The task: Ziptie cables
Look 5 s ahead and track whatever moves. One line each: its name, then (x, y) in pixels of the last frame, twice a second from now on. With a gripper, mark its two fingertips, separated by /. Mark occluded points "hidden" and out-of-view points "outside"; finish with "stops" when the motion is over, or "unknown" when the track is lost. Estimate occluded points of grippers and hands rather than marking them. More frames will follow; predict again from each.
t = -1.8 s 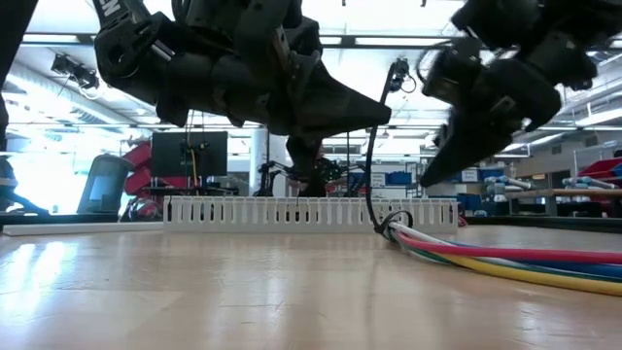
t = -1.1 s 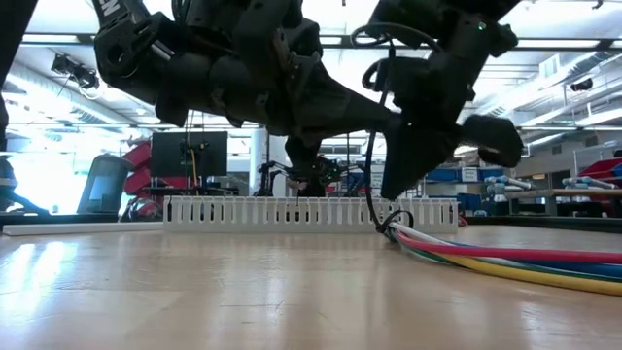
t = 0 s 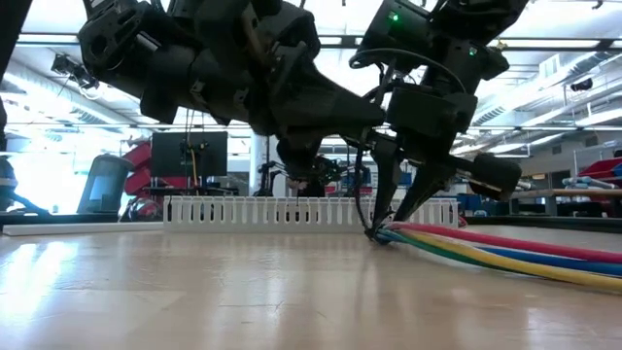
black zip tie: (360, 165) (350, 171) (351, 166) (351, 160) (350, 155) (343, 157) (347, 162) (343, 168) (335, 177) (327, 185) (342, 177)
bundle of colored cables: (488, 248) (476, 257) (469, 254) (462, 250) (455, 248) (453, 248) (453, 248) (455, 248) (457, 247) (460, 247) (464, 247)
robot's left gripper: (381, 118)/(381, 118) (378, 125)/(378, 125) (376, 131)/(376, 131) (373, 121)/(373, 121) (376, 95)/(376, 95) (376, 97)/(376, 97) (377, 112)/(377, 112) (355, 135)/(355, 135) (358, 131)/(358, 131) (364, 119)/(364, 119) (371, 96)/(371, 96)
robot's right gripper: (387, 230)/(377, 225) (366, 234)/(355, 227) (352, 236)/(341, 228) (318, 221)/(317, 220) (314, 216)/(314, 216) (319, 203)/(309, 194) (390, 159)/(383, 159) (403, 158)/(401, 160) (341, 162)/(340, 164) (331, 156)/(332, 163) (323, 149)/(327, 162)

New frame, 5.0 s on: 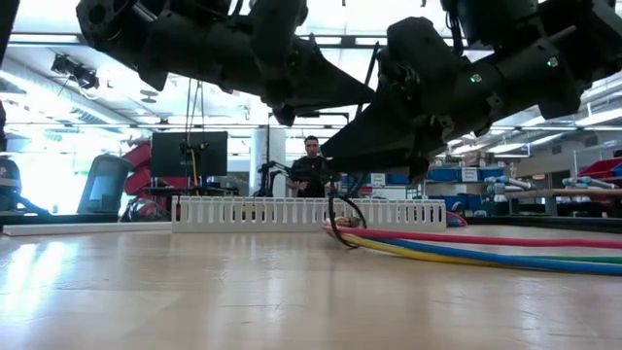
black zip tie: (342, 177) (348, 173) (354, 169) (359, 164) (363, 161) (363, 159) (363, 159) (363, 159) (368, 156) (378, 147) (388, 139)
bundle of colored cables: (464, 247) (464, 248) (472, 246) (480, 243) (488, 237) (490, 237) (490, 236) (490, 237) (492, 237) (494, 237) (501, 235)
robot's left gripper: (371, 96)/(371, 96) (372, 93)/(372, 93) (365, 99)/(365, 99) (361, 101)/(361, 101) (353, 99)/(353, 99) (349, 99)/(349, 99) (348, 100)/(348, 100) (346, 99)/(346, 99) (351, 110)/(351, 110) (352, 121)/(352, 121) (349, 130)/(351, 129)
robot's right gripper: (323, 149)/(327, 162) (329, 161)/(329, 161) (335, 174)/(335, 175) (353, 203)/(353, 203) (375, 233)/(375, 233) (384, 242)/(384, 242) (385, 243)/(385, 243) (388, 247)/(388, 247) (373, 228)/(374, 230) (358, 184)/(360, 190) (386, 157)/(387, 162)

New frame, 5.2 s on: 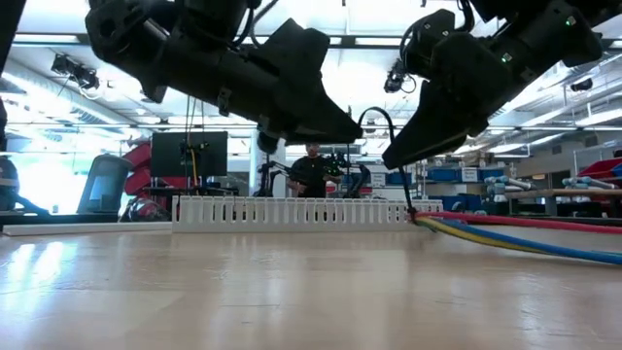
black zip tie: (391, 136) (365, 150) (358, 144) (348, 144) (358, 133) stops
robot's left gripper: (355, 138)/(362, 133) (370, 103)/(382, 90) (362, 111)/(375, 102) (303, 150)/(312, 146) (313, 179)/(317, 178) (333, 210)/(336, 209) (327, 215)/(330, 214) (324, 216)/(328, 216) (342, 194)/(347, 191) (337, 210)/(344, 207) (347, 205)/(354, 202)
robot's right gripper: (385, 157)/(386, 162) (391, 157)/(390, 165) (453, 198)/(450, 201) (470, 188)/(469, 186) (471, 191)/(475, 192) (460, 172)/(462, 175) (449, 159)/(452, 163) stops

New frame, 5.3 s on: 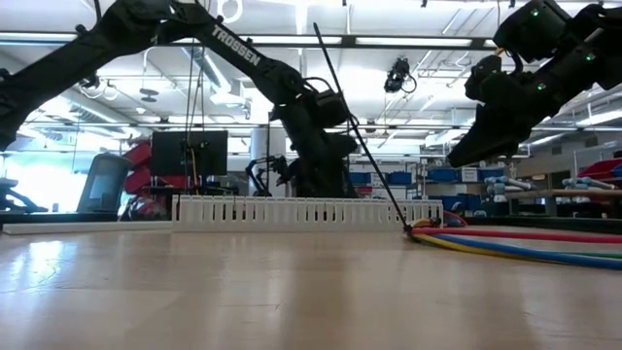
robot's left gripper: (338, 205)/(344, 201) (324, 193)/(326, 194) (332, 214)/(332, 215) (322, 218)/(322, 219) (328, 217)/(329, 218) (309, 221)/(308, 223) (301, 226)/(301, 226) (323, 184)/(323, 184) (318, 158)/(318, 158) (283, 134)/(283, 134) (260, 121)/(260, 120)
robot's right gripper: (449, 157)/(451, 162) (450, 157)/(451, 162) (449, 157)/(451, 162) (448, 156)/(450, 161) (448, 156)/(450, 161) (446, 153)/(447, 158) (446, 153)/(447, 158) (432, 146)/(434, 152) (393, 140)/(396, 146) (350, 162)/(354, 166) (346, 200)/(352, 202)

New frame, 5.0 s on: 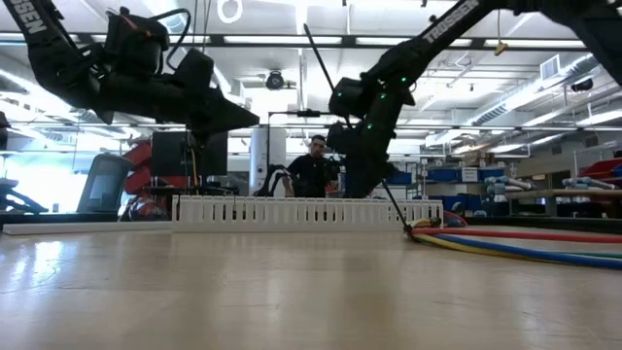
robot's right gripper: (346, 200)/(352, 202) (351, 213)/(358, 215) (357, 229)/(365, 230) (346, 210)/(353, 212) (355, 222)/(362, 223) (353, 224)/(357, 225) (337, 210)/(338, 210) (324, 215)/(327, 216) (328, 235)/(329, 235) (328, 202)/(328, 202) (329, 199)/(330, 199)

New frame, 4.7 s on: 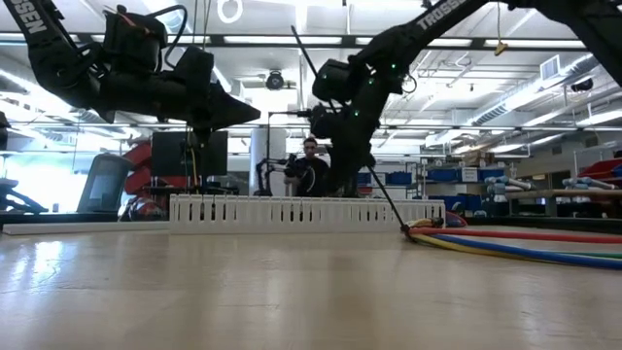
black zip tie: hidden hidden hidden hidden hidden (365, 166) (399, 163) (433, 160) (466, 157) (438, 165) (426, 165)
robot's left gripper: (261, 115)/(261, 114) (261, 115)/(262, 114) (262, 112)/(262, 112) (262, 107)/(262, 107) (262, 108)/(262, 107) (262, 113)/(262, 113) (282, 99)/(282, 99) (303, 100)/(304, 99) (338, 104)/(338, 103) stops
robot's right gripper: (328, 190)/(328, 190) (327, 206)/(329, 207) (349, 229)/(353, 230) (353, 229)/(353, 229) (346, 187)/(346, 187) (371, 168)/(371, 168) (417, 153)/(417, 153) (479, 148)/(479, 148) (502, 160)/(502, 160) (469, 172)/(469, 172) (457, 170)/(457, 170)

